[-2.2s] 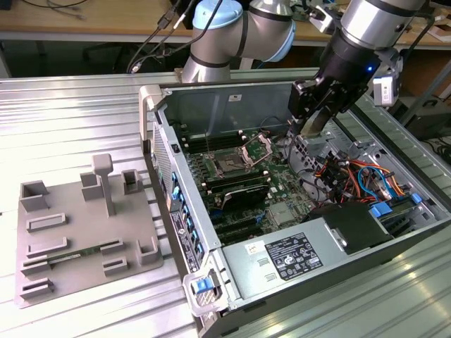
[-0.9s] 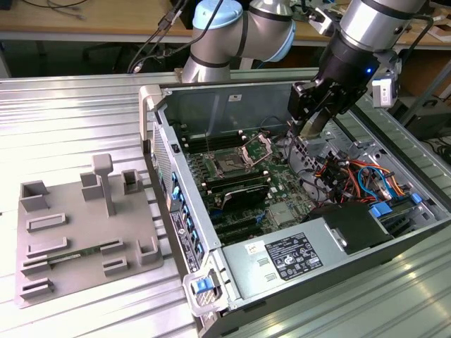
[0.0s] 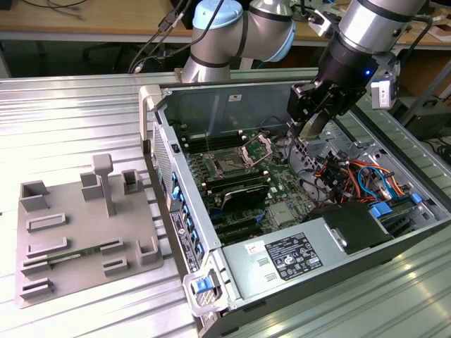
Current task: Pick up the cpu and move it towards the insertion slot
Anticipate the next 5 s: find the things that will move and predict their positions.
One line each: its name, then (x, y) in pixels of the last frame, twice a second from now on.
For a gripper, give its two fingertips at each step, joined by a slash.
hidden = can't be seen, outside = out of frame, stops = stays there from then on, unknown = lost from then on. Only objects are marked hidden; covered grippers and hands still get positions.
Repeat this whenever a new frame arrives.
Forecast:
square CPU chip: (309, 130) (307, 130) (304, 130) (303, 130) (302, 130) (302, 130) (301, 130) (301, 130) (299, 130) (297, 130) (295, 130)
gripper: (315, 130)/(296, 133) (313, 130)/(294, 133) (310, 131)/(291, 134) (309, 130)/(290, 133) (309, 129)/(289, 132) (308, 129)/(289, 132) (308, 129)/(289, 132) (307, 129)/(288, 132) (307, 129)/(288, 132) (306, 129)/(287, 133) (302, 129)/(282, 133)

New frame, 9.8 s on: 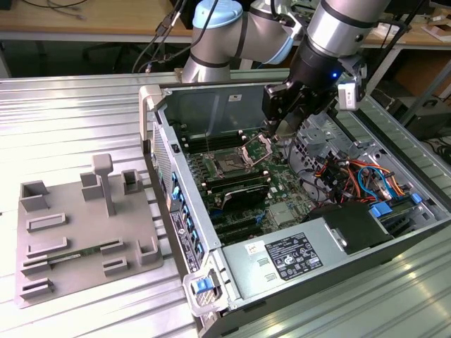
square CPU chip: (285, 129) (284, 129) (284, 129) (283, 129) (283, 129) (282, 129) (281, 129) (279, 127) (277, 126) (276, 125) (274, 124)
gripper: (291, 128)/(272, 131) (291, 128)/(272, 131) (290, 128)/(271, 131) (290, 128)/(271, 131) (289, 128)/(270, 131) (289, 128)/(270, 131) (288, 127)/(269, 130) (286, 126)/(267, 128) (285, 125)/(266, 127) (283, 124)/(264, 126) (282, 123)/(263, 125)

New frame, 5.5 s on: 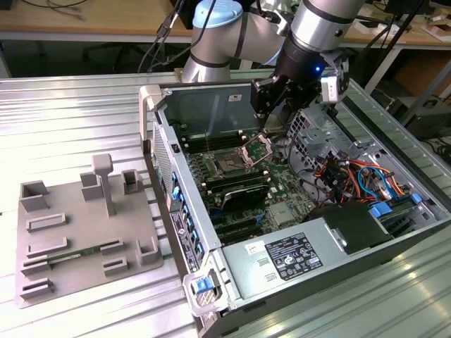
square CPU chip: (273, 123) (271, 122) (270, 120) (268, 118) (267, 117) (266, 116) (265, 114) (264, 113) (263, 112) stops
gripper: (280, 122)/(261, 124) (279, 121)/(260, 123) (277, 119)/(258, 122) (275, 118)/(257, 120) (274, 116)/(255, 119) (273, 115)/(254, 117) (271, 114)/(253, 116) (271, 113)/(252, 115) (270, 112)/(251, 114) stops

